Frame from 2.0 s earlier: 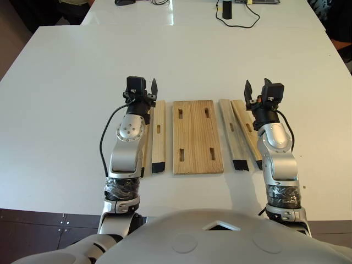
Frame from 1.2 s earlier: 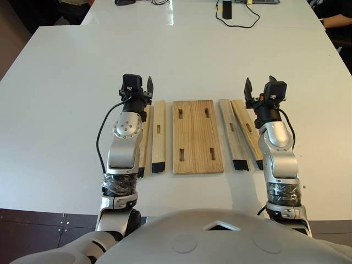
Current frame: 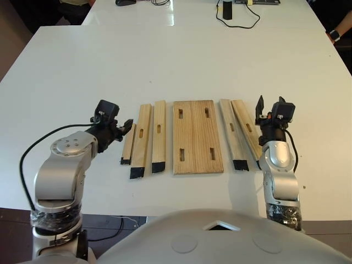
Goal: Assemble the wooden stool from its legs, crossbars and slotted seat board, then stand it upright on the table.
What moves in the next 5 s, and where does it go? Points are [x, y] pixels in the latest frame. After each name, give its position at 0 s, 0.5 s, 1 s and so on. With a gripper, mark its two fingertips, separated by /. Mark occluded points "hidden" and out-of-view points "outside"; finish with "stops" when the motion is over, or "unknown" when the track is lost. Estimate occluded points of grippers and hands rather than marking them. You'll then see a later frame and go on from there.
short wooden crossbar: [129, 144] [129, 144] [128, 142] [127, 136] [126, 129] [125, 128] [125, 127] [129, 66] [164, 18] [219, 54] [231, 86]
left gripper: [119, 114]/[133, 119] [118, 137]/[131, 145] [117, 140]/[130, 148] [116, 135]/[129, 142] [114, 130]/[127, 135] [113, 122]/[127, 126] [118, 130]/[130, 133] [122, 74]/[134, 79] [150, 36]/[161, 45] [195, 76]/[202, 90] [205, 99]/[208, 114]
right gripper: [261, 95]/[280, 96] [265, 102]/[284, 104] [265, 103]/[283, 106] [265, 103]/[283, 106] [264, 103]/[282, 106] [264, 103]/[282, 106] [262, 104]/[280, 107] [269, 79]/[289, 80] [259, 59]/[276, 51] [231, 76]/[235, 58] [227, 93]/[226, 76]

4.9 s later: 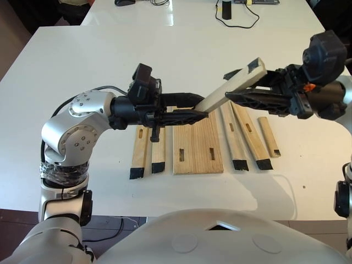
short wooden crossbar: [230, 86] [237, 84] [262, 106] [263, 117] [263, 129] [262, 128] [261, 127] [260, 125] [255, 125] stops
wooden leg with black tip: [250, 135] [250, 135] [250, 135] [250, 135] [250, 135] [249, 138] [248, 140] [247, 142] stops
left gripper: [206, 100]/[208, 114] [204, 96]/[207, 112] [180, 79]/[189, 90] [180, 84]/[190, 95] [181, 89]/[191, 100] [184, 90]/[193, 101] [186, 91]/[195, 103] [189, 93]/[197, 105] [193, 98]/[201, 110] stops
right gripper: [225, 95]/[223, 77] [233, 88]/[234, 73] [258, 110]/[261, 99] [259, 122]/[261, 111] [260, 134]/[261, 123] [259, 133]/[259, 121] [257, 131]/[258, 120] [256, 129]/[256, 119] [250, 129]/[250, 119] [250, 130]/[250, 120] [251, 135]/[256, 121]

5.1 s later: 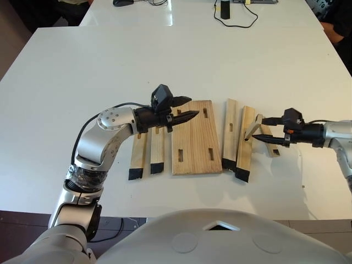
short wooden crossbar: [254, 127] [254, 127] [255, 127] [255, 125] [254, 120] [254, 114] [257, 114] [257, 114] [255, 114] [260, 93] [265, 62]
wooden leg with black tip: [245, 144] [245, 144] [246, 144] [246, 142] [247, 136] [247, 130] [251, 129] [251, 129] [249, 129] [249, 111] [231, 89]
left gripper: [192, 99]/[200, 111] [190, 97]/[197, 110] [187, 93]/[195, 105] [185, 93]/[194, 104] [184, 95]/[194, 105] [184, 98]/[193, 107] [181, 103]/[191, 111] [181, 103]/[193, 111] [181, 104]/[192, 111] [180, 102]/[191, 110] [190, 86]/[203, 95]
right gripper: [251, 136]/[257, 121] [274, 104]/[282, 84] [241, 91]/[251, 71] [227, 122]/[234, 105] [238, 147]/[242, 131] [249, 172]/[250, 156] [255, 147]/[261, 132] [247, 145]/[259, 130] [249, 143]/[261, 132] [251, 127]/[264, 119] [243, 114]/[256, 103]

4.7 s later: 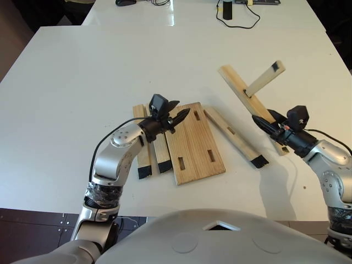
short wooden crossbar: [265, 79] [266, 50] [268, 60] [270, 79] [227, 100] [200, 133] [198, 137] [205, 135] [212, 133] [213, 127] [212, 118]
slotted wooden seat board: [193, 142] [193, 142] [193, 142] [193, 142] [193, 142] [193, 142] [195, 141] [200, 136] [205, 131] [206, 125] [203, 117]
wooden leg with black tip: [251, 100] [218, 82] [210, 86] [209, 95] [174, 109] [157, 134] [160, 137] [169, 133] [177, 130] [180, 124] [179, 117]
left gripper: [180, 101]/[190, 108] [197, 76]/[211, 86] [208, 78]/[219, 91] [217, 87]/[223, 101] [185, 102]/[189, 119] [166, 127]/[170, 145] [167, 131]/[171, 148] [176, 128]/[178, 145] [185, 124]/[185, 142] [179, 129]/[181, 145] [164, 138]/[169, 152]
right gripper: [252, 116]/[266, 109] [238, 112]/[249, 99] [233, 121]/[241, 104] [231, 132]/[235, 113] [246, 130]/[250, 116] [252, 137]/[259, 125] [249, 137]/[257, 127] [246, 136]/[254, 125] [243, 134]/[252, 124] [244, 134]/[254, 126] [247, 136]/[258, 128]

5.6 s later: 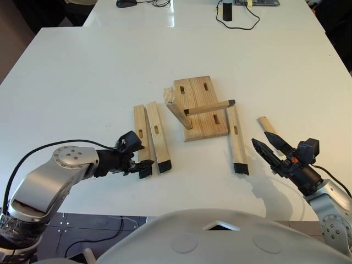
wooden leg with black tip: [142, 141] [131, 135] [136, 134] [146, 45] [217, 39] [240, 51] [244, 60] [258, 25] [269, 20] [268, 48] [262, 72]
wooden leg with black tip: [158, 137] [157, 137] [172, 146] stops
left gripper: [145, 150]/[155, 161] [120, 135]/[131, 147] [122, 136]/[131, 146] [127, 59]/[141, 69] [177, 51]/[187, 79] [189, 68]/[195, 95] [193, 75]/[197, 101] [200, 32]/[206, 58] [187, 12]/[199, 33] [167, 50]/[178, 68] [171, 78]/[176, 95]
right gripper: [252, 139]/[264, 132] [249, 139]/[262, 133] [251, 136]/[263, 129] [281, 81]/[295, 72] [249, 67]/[258, 40] [240, 68]/[240, 27] [244, 68]/[243, 36] [267, 17]/[278, 8] [273, 11]/[286, 0] [263, 46]/[273, 35] [255, 72]/[264, 62]

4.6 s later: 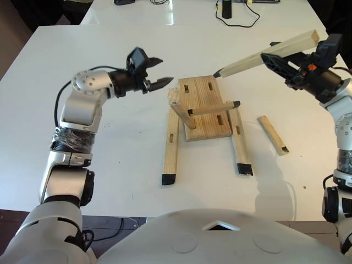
short wooden crossbar: [214, 108] [214, 108] [214, 108] [214, 108] [215, 108] [218, 108] [219, 108] [208, 115] [205, 117] stops
wooden leg with black tip: [267, 55] [261, 76] [259, 86] [259, 88] [259, 89] [260, 86] [258, 90] [253, 99] [263, 100] [269, 103] [278, 89]
wooden leg with black tip: [181, 109] [181, 109] [181, 109] [181, 109] [182, 109] [185, 109] [186, 108] [174, 108] [170, 108] stops
left gripper: [163, 61]/[174, 78] [172, 82]/[176, 99] [176, 91]/[178, 108] [177, 90]/[179, 107] [178, 91]/[181, 108] [181, 91]/[183, 108] [182, 90]/[184, 108] [180, 90]/[185, 107] [174, 87]/[181, 103] [169, 85]/[177, 101] [153, 83]/[160, 101]
right gripper: [261, 54]/[270, 44] [254, 77]/[262, 66] [251, 88]/[259, 76] [251, 92]/[259, 79] [249, 94]/[256, 81] [251, 90]/[259, 77] [248, 95]/[255, 81] [243, 104]/[248, 90] [254, 104]/[260, 91] [261, 107]/[267, 94] [267, 94]/[276, 79]

